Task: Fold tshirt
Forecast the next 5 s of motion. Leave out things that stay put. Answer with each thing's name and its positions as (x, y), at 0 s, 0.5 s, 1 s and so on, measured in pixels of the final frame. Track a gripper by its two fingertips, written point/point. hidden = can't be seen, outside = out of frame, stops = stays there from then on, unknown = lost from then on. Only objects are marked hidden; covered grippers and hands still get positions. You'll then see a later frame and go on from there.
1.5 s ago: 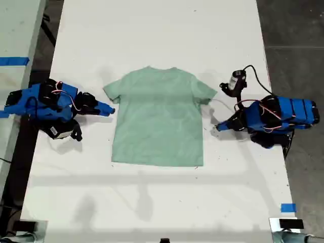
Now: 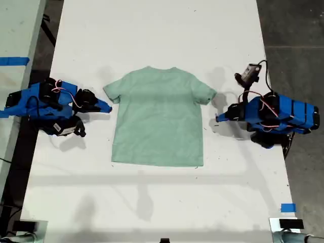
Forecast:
robot's left gripper: (108, 110)/(108, 110) (109, 95)/(109, 95) (101, 76)/(101, 76) (99, 72)/(99, 72) (98, 76)/(107, 74) (99, 78)/(108, 76) (100, 80)/(109, 78) (99, 81)/(109, 80) (101, 82)/(110, 80) stops
robot's right gripper: (221, 120)/(220, 120) (226, 110)/(226, 110) (229, 89)/(229, 89) (226, 81)/(219, 82) (225, 83)/(214, 85) (221, 90)/(210, 93) (216, 89)/(211, 91) (213, 84)/(213, 84) (184, 85)/(183, 86) (172, 86)/(163, 87) (185, 77)/(176, 79)

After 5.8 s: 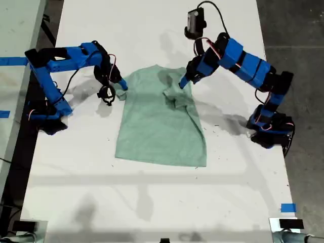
green t-shirt: (159, 117) (155, 114) (150, 111) (150, 111) (151, 111) stops
robot's left gripper: (109, 88)/(121, 89) (113, 85)/(113, 85) (108, 80)/(108, 80) (119, 69)/(119, 69) (139, 77)/(139, 77) (148, 79)/(155, 80) (140, 84)/(154, 86) (128, 118)/(141, 118) (120, 132)/(134, 132) stops
robot's right gripper: (193, 80)/(184, 82) (200, 80)/(193, 82) (201, 82)/(194, 84) (202, 82)/(195, 84) (203, 83)/(196, 84) (202, 82)/(195, 84) (200, 92)/(192, 95) (201, 121)/(193, 125) (207, 138)/(198, 141) (202, 144)/(194, 146) (198, 148)/(191, 150)

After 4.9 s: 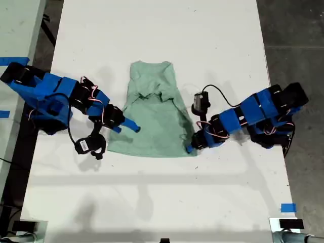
green t-shirt: (152, 111) (155, 113) (158, 117) (157, 118) (156, 119) (156, 119) (156, 119) (156, 119) (154, 119) (155, 120) (156, 120)
robot's left gripper: (120, 132)/(133, 132) (120, 132)/(133, 132) (120, 133)/(133, 132) (119, 133)/(133, 133) (117, 139)/(130, 138) (110, 153)/(123, 154) (115, 154)/(127, 159) (122, 159)/(125, 160) (114, 153)/(115, 153) (134, 158)/(135, 158) (146, 164)/(153, 166)
robot's right gripper: (199, 147)/(192, 149) (201, 150)/(201, 150) (185, 151)/(185, 152) (168, 159)/(162, 162) (186, 136)/(177, 141) (192, 129)/(183, 134) (192, 129)/(184, 134) (198, 132)/(189, 136) (198, 134)/(190, 137) stops

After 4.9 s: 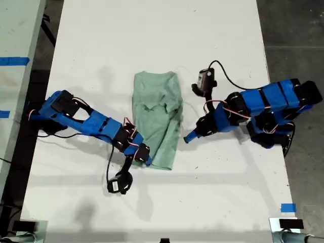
green t-shirt: (156, 120) (156, 120) (156, 120) (156, 120) (156, 120) (156, 120) (156, 120) (156, 120) (155, 122) (155, 118) (156, 109)
robot's left gripper: (145, 164)/(147, 165) (138, 151)/(152, 154) (119, 133)/(132, 133) (126, 141)/(135, 138) (125, 156)/(135, 157) (130, 160)/(139, 161) (130, 159)/(137, 161) (134, 161)/(134, 161) (130, 162)/(131, 162) (132, 147)/(133, 147) (137, 101)/(137, 101)
robot's right gripper: (197, 135)/(189, 138) (196, 137)/(188, 140) (190, 137)/(182, 141) (179, 148)/(169, 153) (177, 156)/(167, 162) (177, 157)/(167, 162) (171, 159)/(163, 163) (165, 162)/(164, 162) (167, 162)/(167, 163) (164, 148)/(164, 149) (168, 107)/(167, 108)

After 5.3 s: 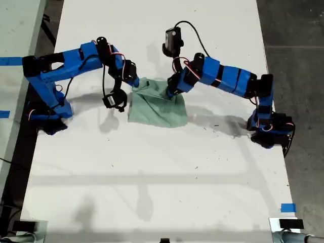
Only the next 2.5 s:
robot's left gripper: (135, 83)/(135, 83) (126, 65)/(139, 62) (109, 55)/(116, 53) (113, 94)/(113, 94) (115, 107)/(116, 106) (109, 107)/(111, 105)
robot's right gripper: (171, 93)/(171, 94) (184, 77)/(173, 79) (217, 71)/(209, 72) (229, 107)/(229, 107) (221, 120)/(220, 119) (220, 118)/(219, 118)

